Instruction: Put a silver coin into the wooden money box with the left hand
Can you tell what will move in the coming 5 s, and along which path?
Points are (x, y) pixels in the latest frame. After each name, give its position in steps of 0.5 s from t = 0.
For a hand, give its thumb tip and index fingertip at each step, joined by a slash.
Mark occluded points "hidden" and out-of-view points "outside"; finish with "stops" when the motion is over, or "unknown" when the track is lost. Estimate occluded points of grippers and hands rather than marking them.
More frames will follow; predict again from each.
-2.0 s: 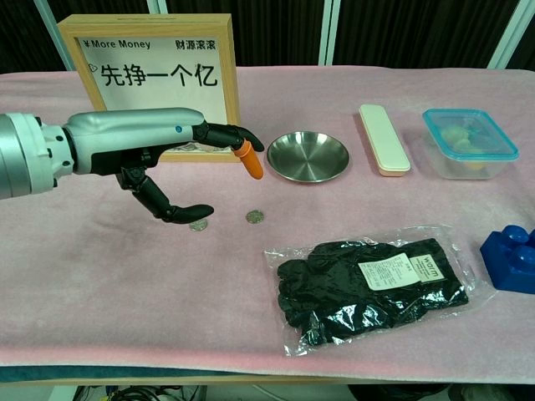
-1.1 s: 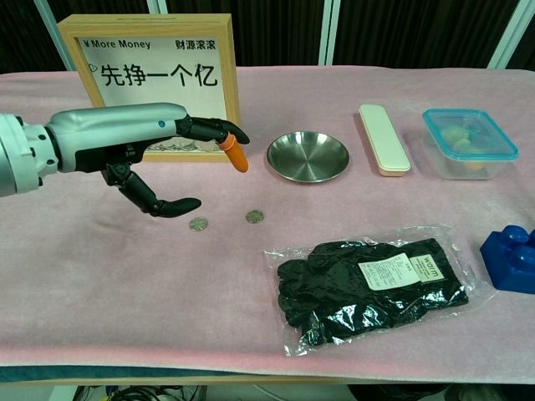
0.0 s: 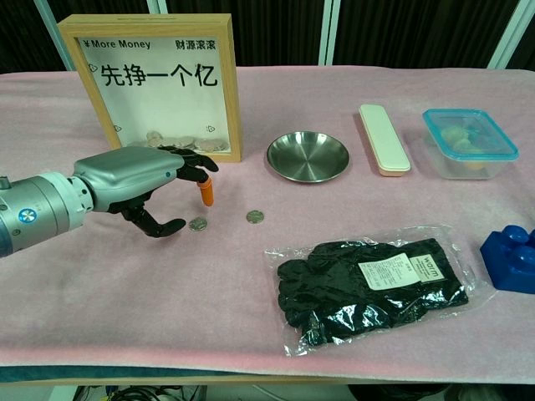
silver coin: (198, 224) (198, 224) (198, 224) (198, 224) (198, 224) (197, 225) (197, 225) (192, 227) (185, 228) (179, 229) (175, 231)
five-fingered robot hand: (184, 222)/(209, 204) (179, 225)/(198, 214) (183, 226)/(202, 216) (184, 227)/(203, 218) (185, 229)/(204, 220) (186, 231)/(206, 222) (186, 233)/(206, 224) (182, 235)/(199, 227) (174, 235)/(191, 227) (169, 233)/(184, 227) (167, 231)/(179, 228)

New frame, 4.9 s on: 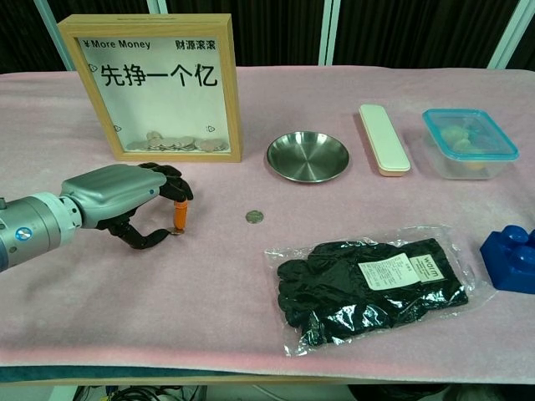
silver coin: (175, 231) (176, 229) (180, 225) (181, 225) (181, 199) (160, 120) hidden hidden (131, 8) (135, 10) (139, 12)
five-fingered robot hand: (167, 231)/(180, 228) (168, 228)/(177, 227) (176, 222)/(181, 223) (177, 222)/(182, 222) (177, 196)/(182, 197) (155, 115)/(161, 116) outside outside (127, 3)/(134, 2) (130, 7)/(136, 4) (134, 9)/(140, 5)

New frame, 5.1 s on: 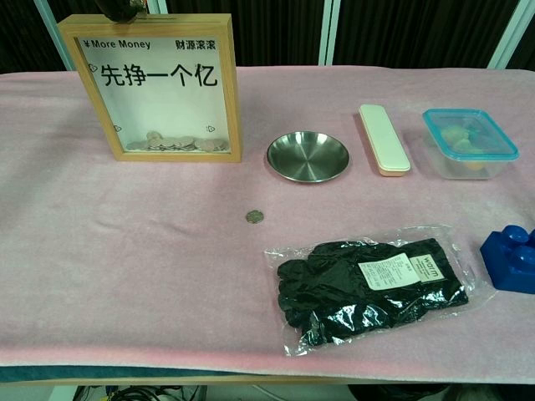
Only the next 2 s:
silver coin: (140, 12) (142, 12) (166, 137) stops

